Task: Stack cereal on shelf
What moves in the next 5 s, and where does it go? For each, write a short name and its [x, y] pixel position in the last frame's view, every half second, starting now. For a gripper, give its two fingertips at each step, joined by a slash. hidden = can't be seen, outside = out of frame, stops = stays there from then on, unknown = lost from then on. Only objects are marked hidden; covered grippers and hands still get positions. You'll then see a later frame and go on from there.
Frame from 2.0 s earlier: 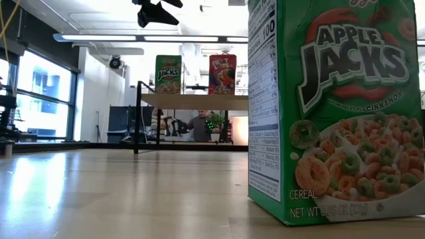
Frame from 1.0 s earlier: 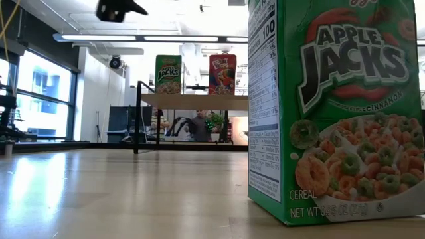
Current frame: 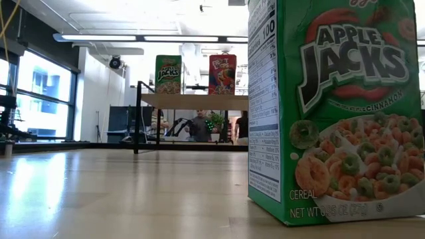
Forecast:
red Froot Loops cereal box: hidden hidden hidden hidden hidden hidden hidden hidden hidden [45, 52] [101, 76]
robot's left gripper: outside outside outside outside outside outside outside outside outside [56, 35]/[60, 21] [110, 59]/[110, 49]

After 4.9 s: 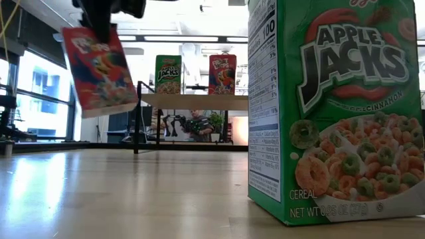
red Froot Loops cereal box: [100, 71] [109, 96] [118, 100] [131, 93] [153, 96] [172, 103] [187, 106] [187, 113] [187, 118] [188, 121] [191, 125]
robot's left gripper: [104, 54]/[105, 43] [117, 76]/[113, 71] [126, 80]/[119, 76] [137, 74]/[130, 70] [160, 76]/[153, 73] [178, 84]/[173, 81] [190, 85]/[185, 83] [191, 93]/[186, 92] [192, 96]/[187, 94] [192, 100]/[187, 97] [194, 101]/[186, 97]

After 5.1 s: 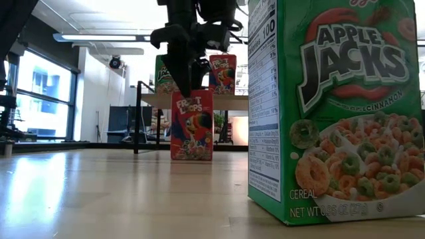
robot's left gripper: [194, 100]/[186, 96] [196, 72]/[189, 66] [209, 29]/[208, 18] [202, 10]/outside outside outside outside outside outside outside outside
robot's right gripper: [305, 32]/[304, 44] [305, 32]/[304, 44] [305, 32]/[304, 45] [305, 32]/[304, 44] [304, 33]/[304, 45] [300, 27]/[299, 38] [281, 22]/[279, 35] [265, 4]/[262, 20] outside/[243, 4] [218, 2]/[218, 17] [200, 42]/[203, 52]

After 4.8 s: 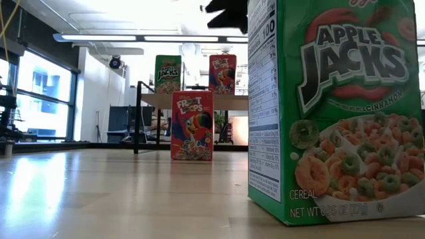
red Froot Loops cereal box: [192, 125] [192, 125] [192, 125] [192, 125] [193, 125] [192, 125] [192, 125] [191, 125] [191, 123] [189, 70] [205, 47]
robot's right gripper: [206, 24]/[207, 37] [198, 59]/[200, 67] [194, 80]/[198, 86] [194, 96]/[198, 100] [197, 105]/[200, 108] [196, 105]/[199, 107] [197, 104]/[201, 107] [199, 111]/[202, 114] [199, 110]/[202, 112] [199, 61]/[200, 66] [213, 39]/[213, 43]

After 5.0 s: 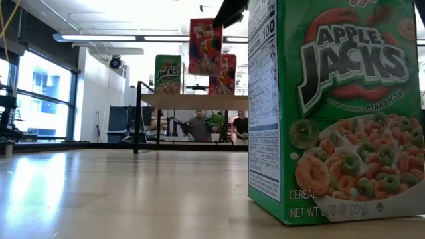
red Froot Loops cereal box: [205, 47] [222, 32] [224, 39] [223, 53] [221, 61] [221, 65] [221, 68] [220, 70] stops
robot's right gripper: [213, 39]/[213, 43] [233, 19]/[232, 25] [236, 24]/[234, 31] [227, 44]/[226, 50] [225, 52]/[224, 56] [225, 57]/[224, 60] [227, 60]/[226, 63] [225, 61]/[224, 65] [225, 62]/[224, 66] [227, 53]/[227, 57] [231, 30]/[231, 38]

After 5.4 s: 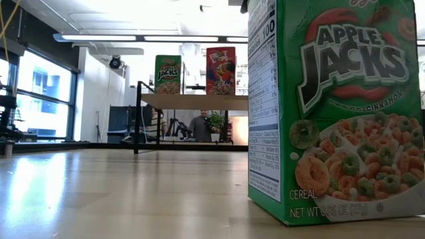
green Apple Jacks cereal box: [334, 102] [334, 102] [334, 102] [334, 102] [334, 102] [333, 102] [316, 94] [246, 53] [180, 23] [154, 37] [169, 68]
robot's right gripper: [245, 14]/[240, 28] outside/[253, 2] outside outside/[282, 14] outside/[288, 40] [351, 37]/[301, 81] [338, 56]/[307, 84] [288, 37]/[276, 62] outside/[198, 23] [167, 12]/[172, 25] [181, 71]/[186, 76]

